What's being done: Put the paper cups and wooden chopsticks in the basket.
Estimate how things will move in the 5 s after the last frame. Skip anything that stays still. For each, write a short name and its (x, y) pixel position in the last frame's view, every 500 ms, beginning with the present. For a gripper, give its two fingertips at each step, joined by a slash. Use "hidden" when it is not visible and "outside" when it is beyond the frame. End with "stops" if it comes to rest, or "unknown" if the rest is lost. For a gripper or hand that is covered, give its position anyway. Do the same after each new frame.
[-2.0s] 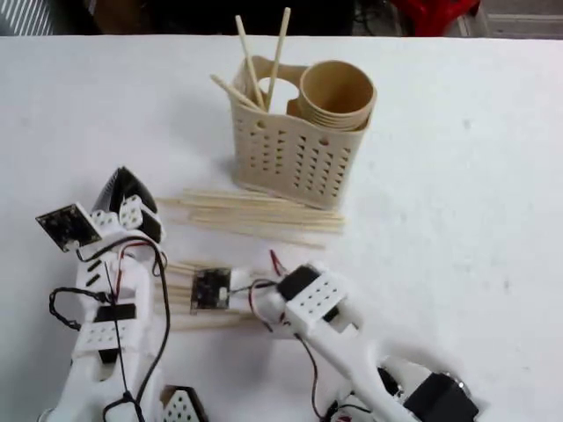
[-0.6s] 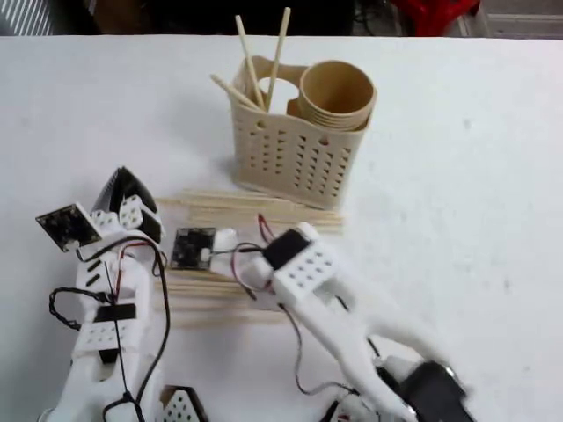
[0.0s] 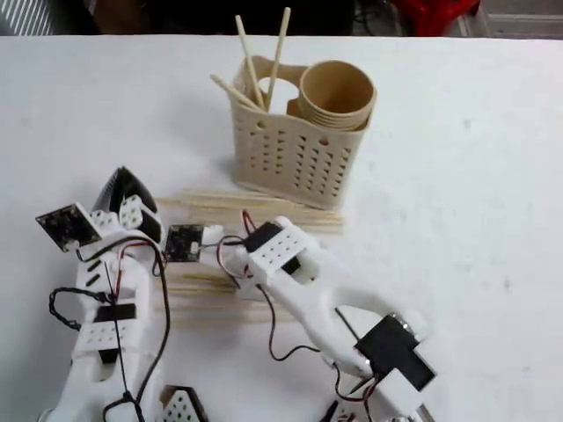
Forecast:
wooden chopstick: (245, 280) (241, 220) (253, 167) (248, 67) (268, 55) (284, 50) (278, 61) (248, 103) stops
wooden chopstick: (247, 278) (244, 219) (256, 167) (251, 67) (269, 55) (285, 50) (281, 56) (263, 78) stops
left gripper: (120, 169)/(125, 167) (120, 169)/(125, 167) (120, 169)/(125, 167) (120, 169)/(125, 167) (120, 169)/(125, 167) (120, 169)/(125, 167) (120, 169)/(125, 167) (119, 168)/(124, 166) (117, 165)/(122, 163) (116, 164)/(124, 163) (119, 177)/(142, 180)
right gripper: (239, 283)/(240, 275) (251, 227)/(253, 220) (262, 181)/(267, 175) (236, 60)/(248, 55) (257, 30)/(269, 27) (270, 8)/(297, 5) (272, 7)/(305, 2) (270, 27)/(306, 22) (262, 123)/(286, 113) (265, 208)/(279, 193) (308, 244)/(319, 233)

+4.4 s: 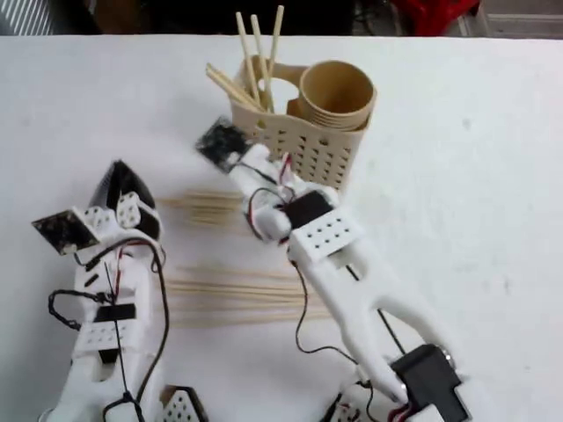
wooden chopstick: (230, 203) (230, 203) (230, 203) (230, 203) (230, 203) (216, 223) (217, 244) (217, 244) (217, 244) (220, 241) (206, 237)
wooden chopstick: (227, 206) (227, 206) (227, 206) (227, 206) (227, 206) (215, 228) (216, 249) (216, 249) (216, 249) (218, 245) (204, 240)
wooden chopstick: (255, 197) (255, 197) (255, 197) (255, 197) (255, 197) (242, 221) (239, 245) (239, 246) (239, 246) (241, 248) (244, 250)
wooden chopstick: (229, 201) (229, 201) (229, 201) (229, 201) (229, 201) (217, 225) (217, 247) (217, 247) (217, 247) (219, 244) (205, 239)
bunch of wooden chopsticks: (262, 219) (262, 219) (262, 219) (262, 219) (262, 219) (263, 229) (264, 247) (266, 249) stops
left gripper: (115, 162)/(121, 160) (119, 174)/(138, 177) (122, 187)/(156, 194) (135, 183)/(175, 189) (150, 192)/(186, 193) (170, 211)/(202, 218) (181, 237)/(203, 254) (183, 215)/(211, 235) (208, 233)/(229, 254) (216, 239)/(225, 253) (172, 244)/(179, 257)
right gripper: (256, 200)/(271, 186) (300, 236)/(311, 225) (343, 272)/(352, 265) (366, 292)/(372, 287) stops

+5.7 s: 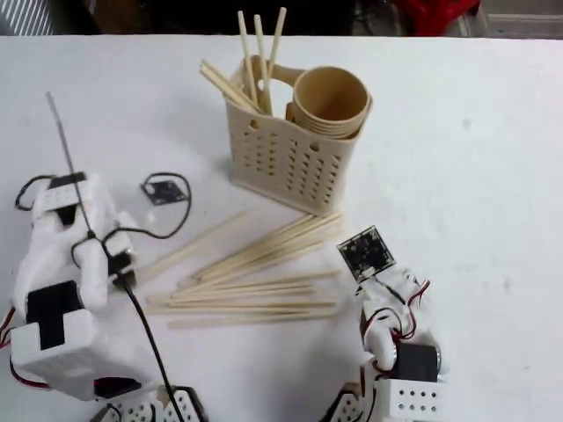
wooden chopstick: (176, 256) (165, 247) (165, 248) (166, 245) (168, 236) (174, 213) (191, 244) (212, 268) (193, 270) (173, 275) (181, 263)
wooden chopstick: (174, 260) (164, 252) (163, 254) (164, 251) (167, 241) (175, 217) (193, 248) (214, 272) (195, 273) (176, 278) (182, 266)
wooden chopstick: (176, 259) (165, 251) (163, 255) (165, 252) (168, 241) (176, 218) (194, 249) (215, 273) (197, 275) (181, 280) (187, 272)
left gripper: (120, 279)/(125, 288) (122, 250)/(133, 261) (155, 214)/(173, 230) (175, 220)/(188, 236) (190, 220)/(198, 233) (186, 198)/(194, 208) (210, 215)/(217, 223) (231, 249)/(237, 256) (208, 256)/(214, 264) (191, 264)/(198, 273) (193, 257)/(200, 266)

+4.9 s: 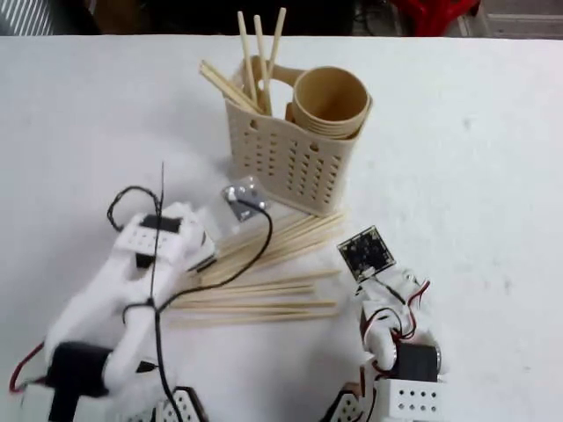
wooden chopstick: (180, 266) (182, 251) (167, 248) (124, 265) (111, 258) (117, 236) (116, 238) (126, 235) (132, 229) (122, 199) (149, 149)
wooden chopstick: (182, 269) (184, 255) (169, 254) (144, 265) (137, 268) (141, 266) stops
left gripper: (194, 260)/(201, 269) (190, 244)/(197, 252) (183, 236)/(193, 250) (134, 246)/(145, 258) (112, 246)/(126, 258) (110, 240)/(127, 251) (122, 204)/(145, 214) (146, 193)/(168, 203) (157, 196)/(171, 203) (145, 163)/(153, 169) (163, 107)/(175, 113)

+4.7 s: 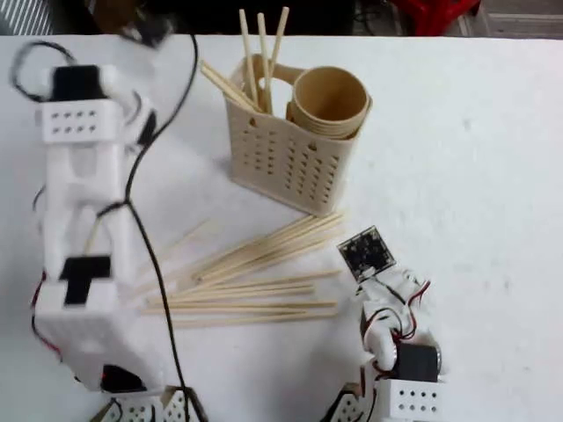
wooden chopstick: (114, 180) (172, 129) (229, 78) (260, 61) (272, 68) (279, 72) stops
wooden chopstick: (143, 266) (143, 266) (143, 266) (143, 266) (143, 266) (144, 265) (145, 262) (144, 255) (134, 227) (125, 199) (197, 113)
left gripper: (136, 138)/(144, 143) (181, 87)/(195, 92) (226, 36)/(245, 41) (210, 65)/(232, 74) (154, 146)/(175, 161) (129, 203)/(148, 220) (150, 222)/(162, 235) (165, 233)/(171, 242) (153, 204)/(159, 212) (147, 157)/(154, 162) (218, 65)/(226, 68)

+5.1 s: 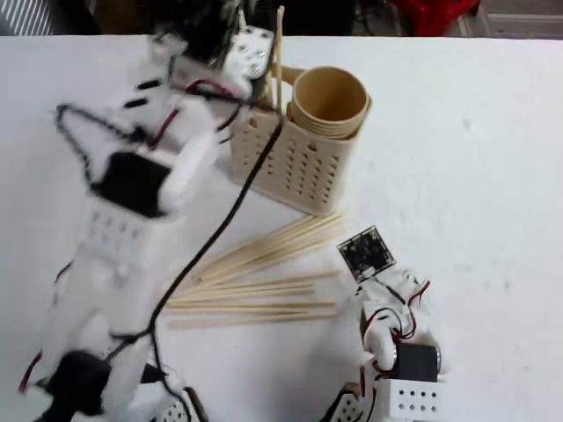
wooden chopstick: (216, 92) (252, 70) (271, 78) (290, 85) (297, 88) stops
wooden chopstick: (189, 271) (189, 271) (189, 271) (189, 271) (189, 271) (189, 271) (189, 271) (185, 274) (181, 277) (176, 278) (169, 276)
left gripper: (236, 44)/(244, 47) (251, 31)/(262, 34) (234, 113)/(248, 123) (218, 195)/(234, 211) (214, 232)/(230, 249) (219, 238)/(233, 254) (217, 252)/(224, 263) (208, 258)/(216, 268) (200, 264)/(207, 274) (188, 267)/(196, 276) (172, 265)/(179, 274)

